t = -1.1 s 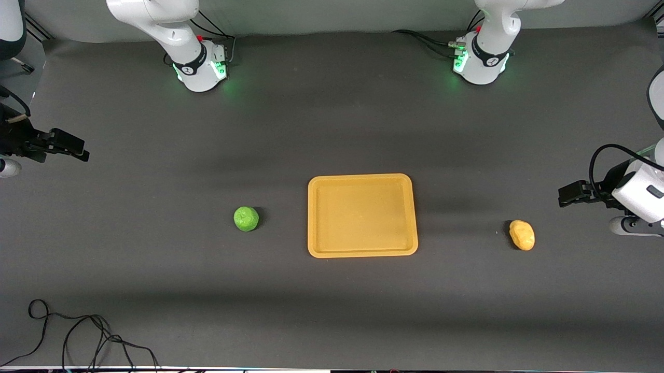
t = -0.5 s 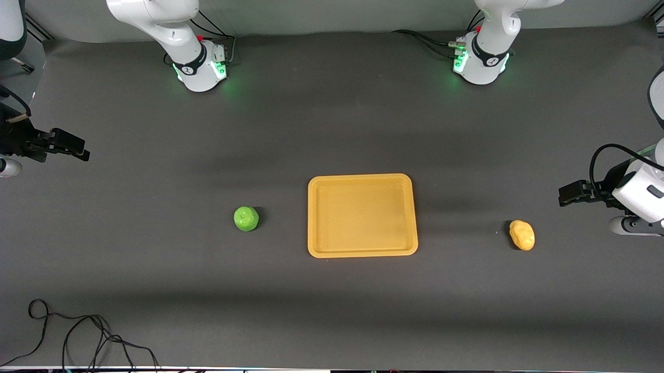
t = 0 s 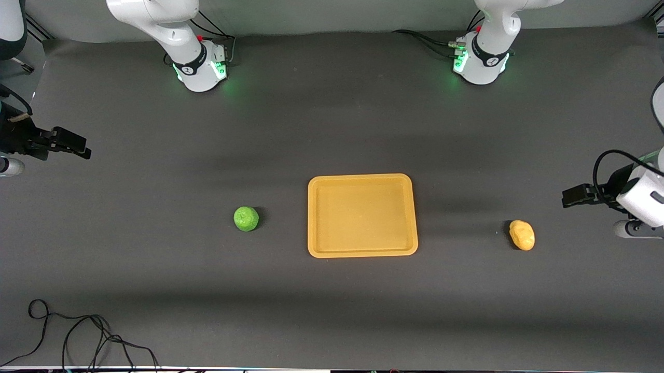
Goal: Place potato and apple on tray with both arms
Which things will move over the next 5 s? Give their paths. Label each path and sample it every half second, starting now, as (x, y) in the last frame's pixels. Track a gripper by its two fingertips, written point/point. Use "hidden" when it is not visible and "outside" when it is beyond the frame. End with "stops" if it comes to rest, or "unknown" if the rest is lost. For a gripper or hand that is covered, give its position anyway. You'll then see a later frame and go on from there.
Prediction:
yellow potato: (522, 235) (522, 235) (522, 235) (523, 236) (520, 235) (511, 229) hidden hidden hidden (398, 214) (398, 214)
robot's left gripper: (566, 205)/(608, 204) (534, 222)/(567, 221) (521, 229)/(549, 225) (514, 229)/(536, 227) (515, 233)/(533, 231) (482, 221)/(501, 217) (407, 209)/(424, 204) (390, 212)/(407, 207) (389, 213)/(409, 207) (422, 222)/(450, 211) (532, 211)/(568, 200)
robot's right gripper: (48, 156)/(88, 155) (48, 156)/(88, 155) (49, 156)/(88, 155) (49, 156)/(88, 155) (49, 156)/(89, 155) (49, 156)/(88, 156) (53, 157)/(93, 155) (119, 162)/(157, 161) (200, 163)/(237, 164) (210, 194)/(242, 195) (226, 210)/(254, 210)

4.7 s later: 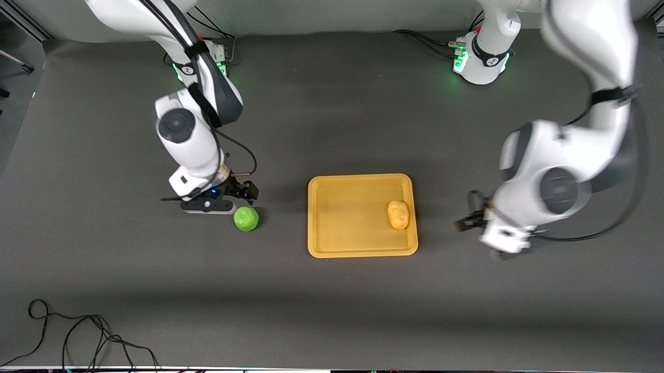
green apple: (246, 219) (246, 219) (244, 220) (232, 218) (298, 193) (342, 198) (356, 214) stops
robot's left gripper: (464, 224)/(496, 211) (562, 198)/(599, 187) (567, 190)/(607, 180) (574, 181)/(617, 176) (577, 178)/(619, 175) (575, 178)/(617, 175) (569, 177)/(611, 176) (567, 177)/(609, 176) (567, 177)/(609, 176) (566, 177)/(608, 176) (561, 176)/(603, 176)
robot's right gripper: (219, 201)/(250, 202) (226, 215)/(253, 215) (232, 219)/(253, 219) (220, 215)/(242, 216) (281, 189)/(305, 193) (339, 195)/(361, 200) (345, 213)/(365, 217) (343, 212)/(370, 217) (312, 183)/(345, 194) (198, 167)/(239, 173) (76, 156)/(118, 157)

